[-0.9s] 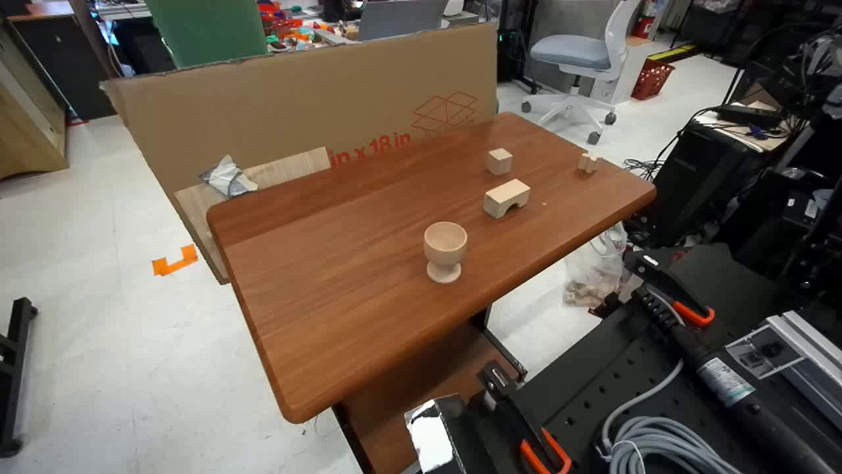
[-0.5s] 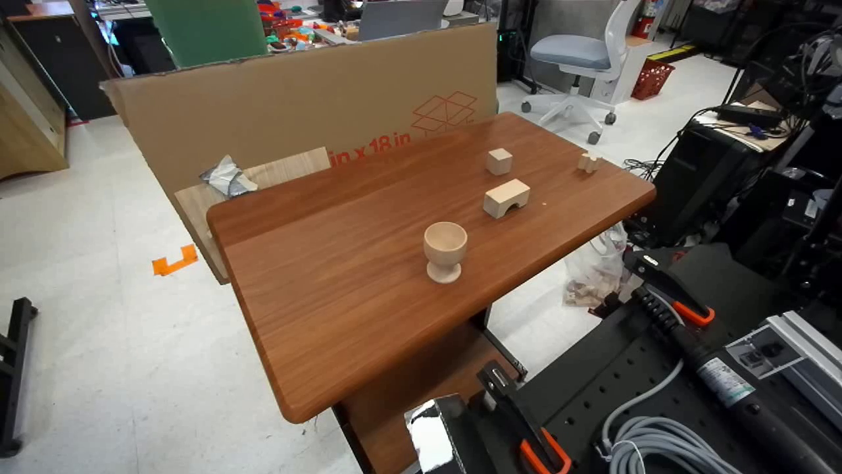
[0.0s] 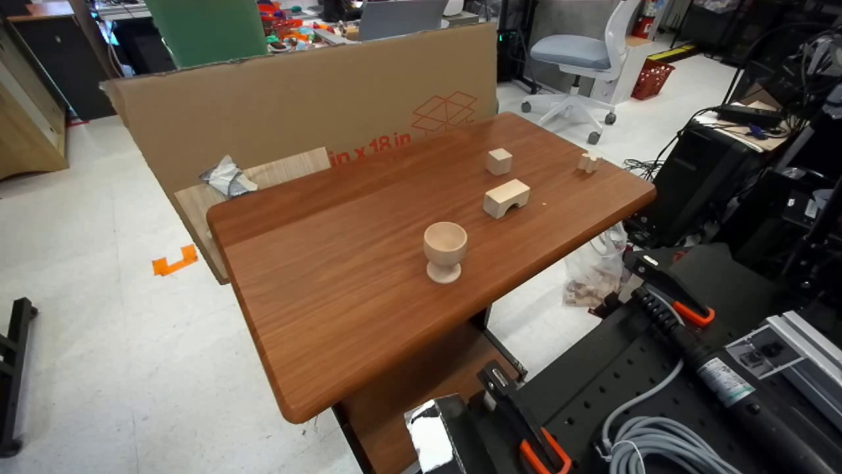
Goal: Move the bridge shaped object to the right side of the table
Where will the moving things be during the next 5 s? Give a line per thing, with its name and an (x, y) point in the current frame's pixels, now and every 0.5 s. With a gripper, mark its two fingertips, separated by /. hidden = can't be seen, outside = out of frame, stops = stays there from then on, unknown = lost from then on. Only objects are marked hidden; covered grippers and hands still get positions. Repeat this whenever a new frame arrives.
wooden bridge block: (507, 199) (507, 199) (507, 199) (507, 199) (507, 199) (507, 199) (507, 199) (507, 199) (507, 198) (509, 183) (520, 142)
gripper: outside outside (615, 53)/(558, 68) (598, 114)/(547, 133) (583, 155)/(536, 177) (567, 172)/(524, 195) (552, 183)/(511, 207) (540, 185)/(502, 209) (528, 193)/(503, 211) (528, 165)/(503, 182) (533, 59)/(504, 70)

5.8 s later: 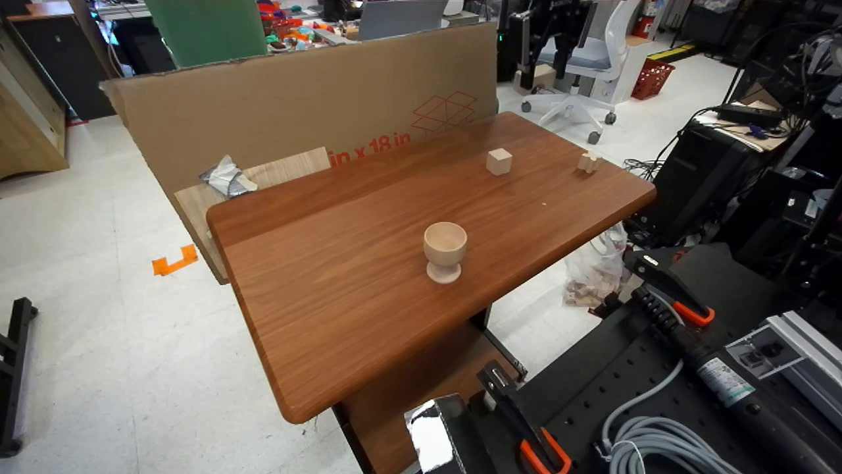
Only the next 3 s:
wooden bridge block: (538, 76) (534, 100) (535, 118) (535, 129) (535, 137) stops
gripper: (557, 79)/(529, 89) (556, 102)/(529, 112) (555, 116)/(528, 126) (556, 128)/(529, 138) (559, 130)/(525, 142) (562, 83)/(518, 94) outside

